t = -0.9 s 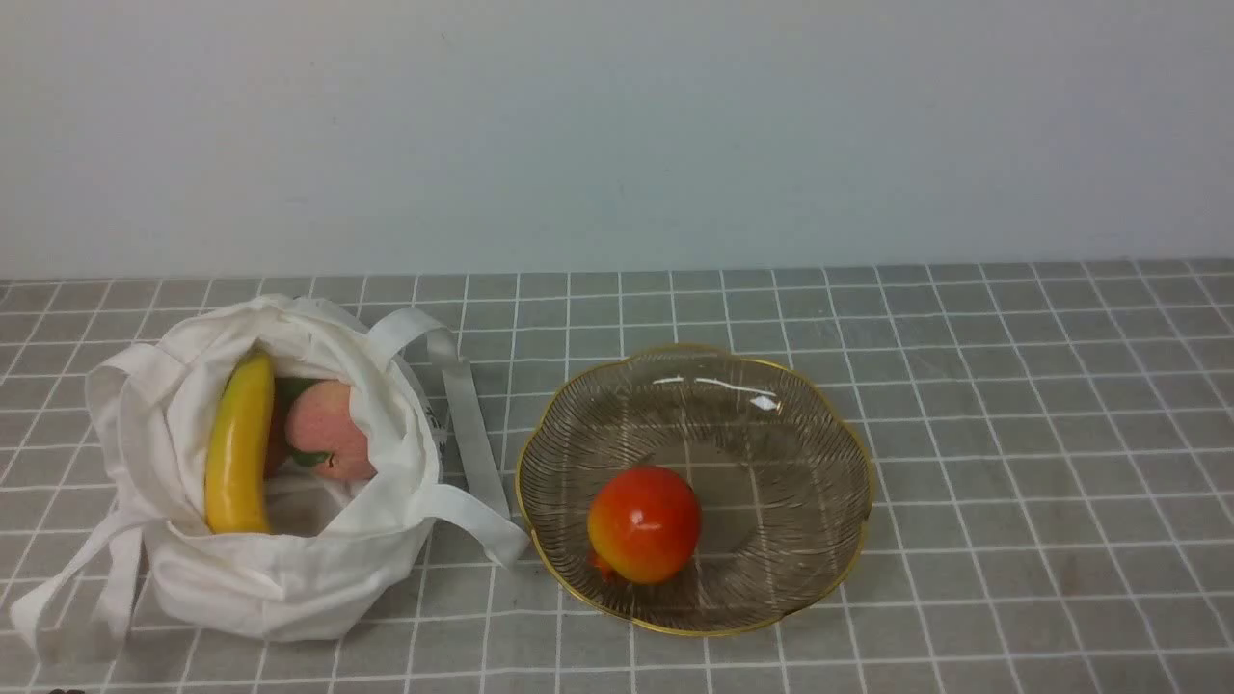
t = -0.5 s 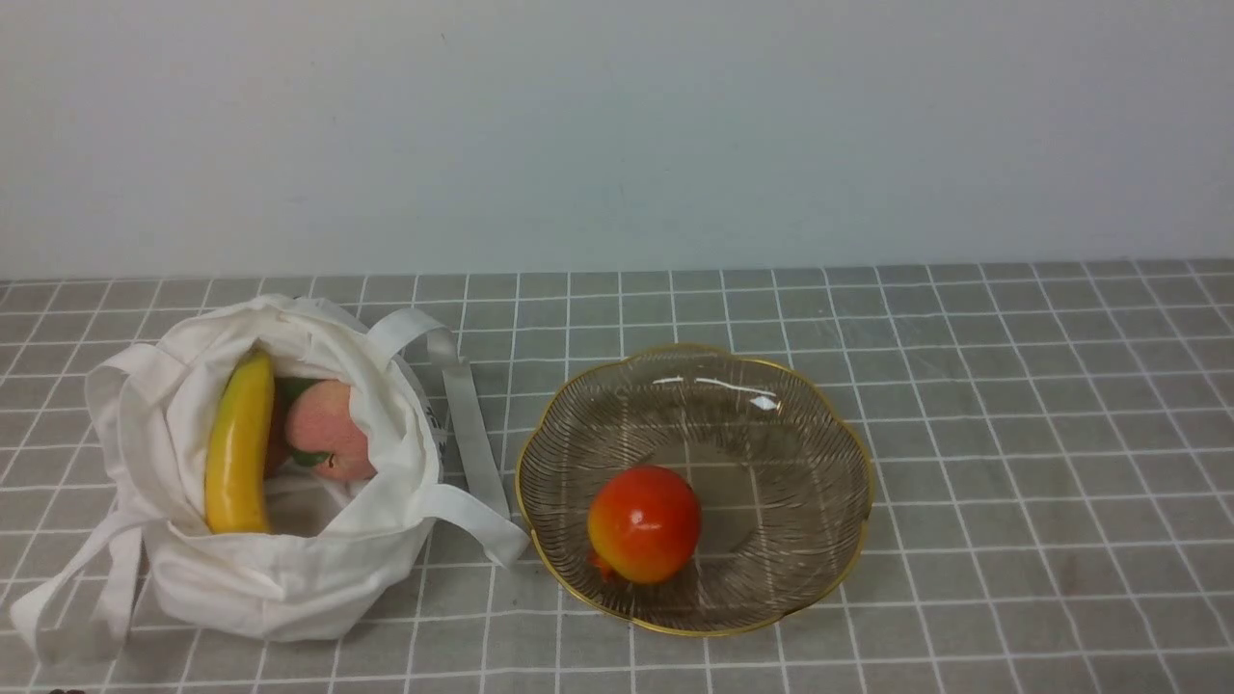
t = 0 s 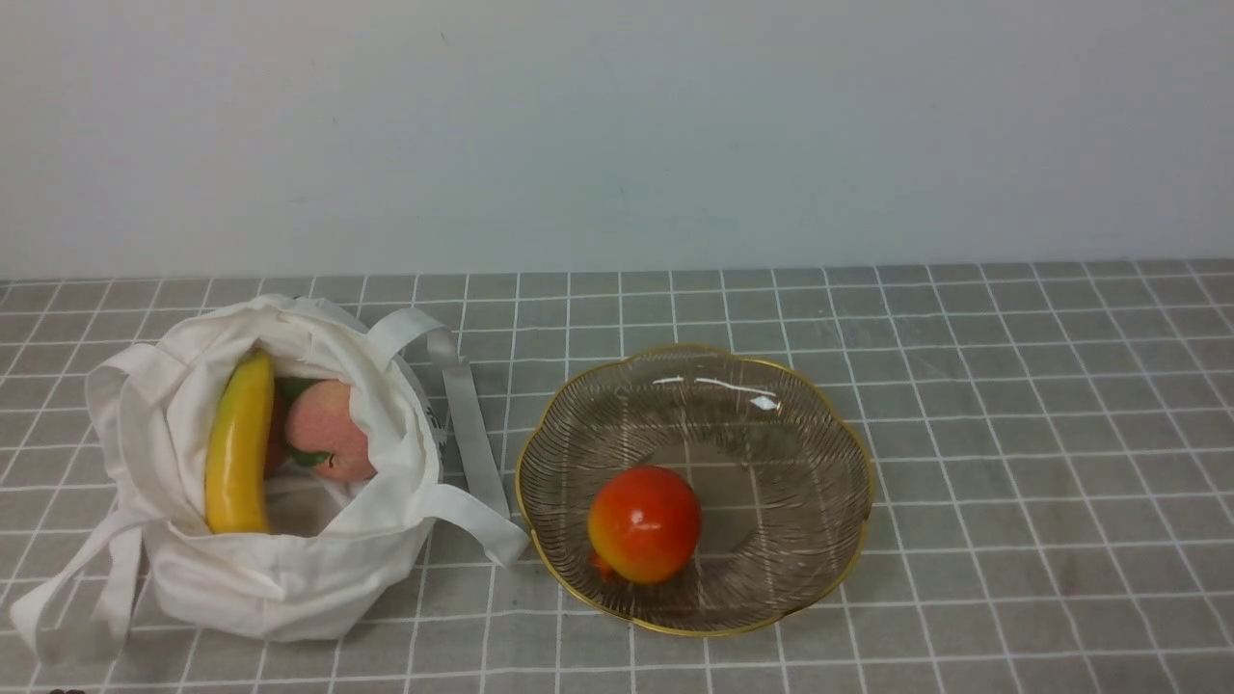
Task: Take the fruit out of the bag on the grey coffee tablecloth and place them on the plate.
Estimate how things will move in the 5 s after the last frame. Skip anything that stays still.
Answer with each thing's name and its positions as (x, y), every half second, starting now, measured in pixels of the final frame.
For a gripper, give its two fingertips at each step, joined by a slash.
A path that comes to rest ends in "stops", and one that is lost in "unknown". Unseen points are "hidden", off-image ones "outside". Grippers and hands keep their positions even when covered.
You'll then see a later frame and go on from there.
yellow banana: (237, 449) (237, 449) (237, 449) (237, 449) (237, 449) (233, 455) (226, 426) (227, 306) (456, 359) (670, 492) (634, 522)
red-yellow pomegranate: (644, 524) (644, 524) (644, 524) (644, 524) (644, 524) (644, 524) (644, 524) (644, 524) (644, 524) (644, 522) (622, 473)
robot's left gripper: outside (70, 633)/(70, 633) outside (247, 435)/(247, 435) (222, 455)/(237, 455) (209, 461)/(285, 468) (210, 422)/(259, 424) (171, 287)/(225, 288) (460, 236)/(511, 236) (657, 447)/(703, 452) (581, 470)/(623, 464)

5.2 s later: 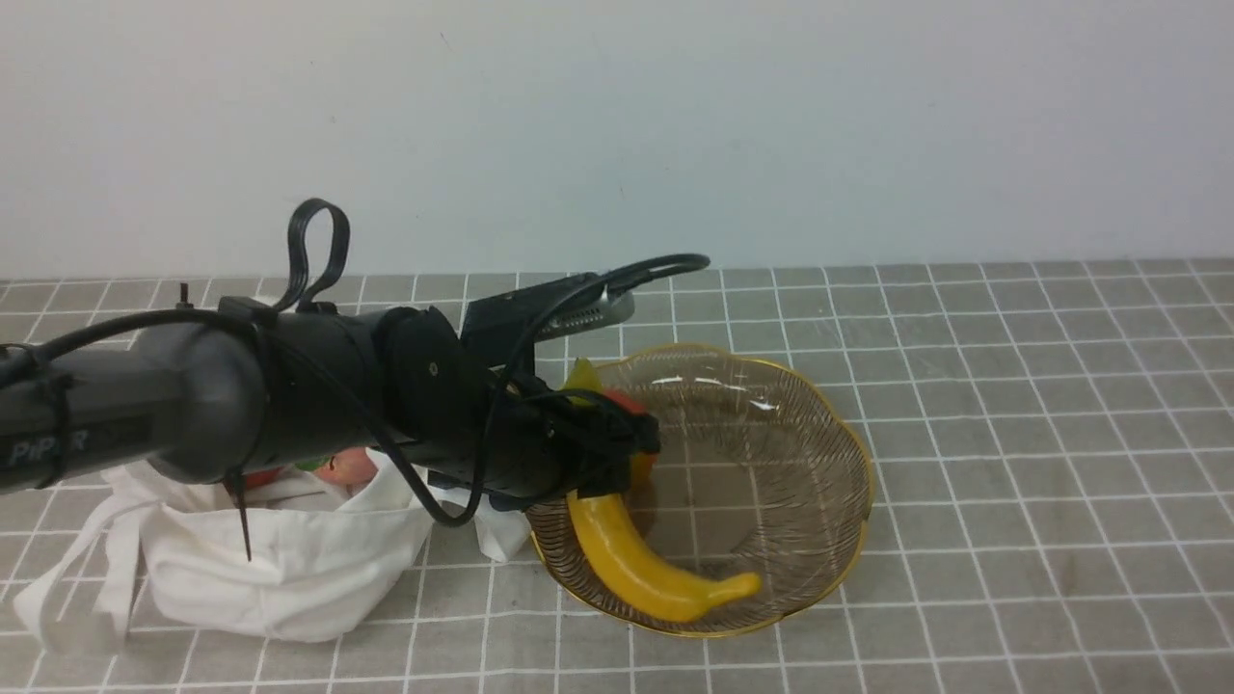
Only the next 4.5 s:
yellow banana: (619, 538) (683, 547) stops
red-yellow pomegranate: (607, 441) (644, 424) (665, 434) (686, 443) (706, 443) (725, 428) (731, 418) stops
robot's left gripper: (583, 484)/(625, 477) (558, 467)/(639, 460) (269, 269)/(275, 269) outside outside outside outside outside stops

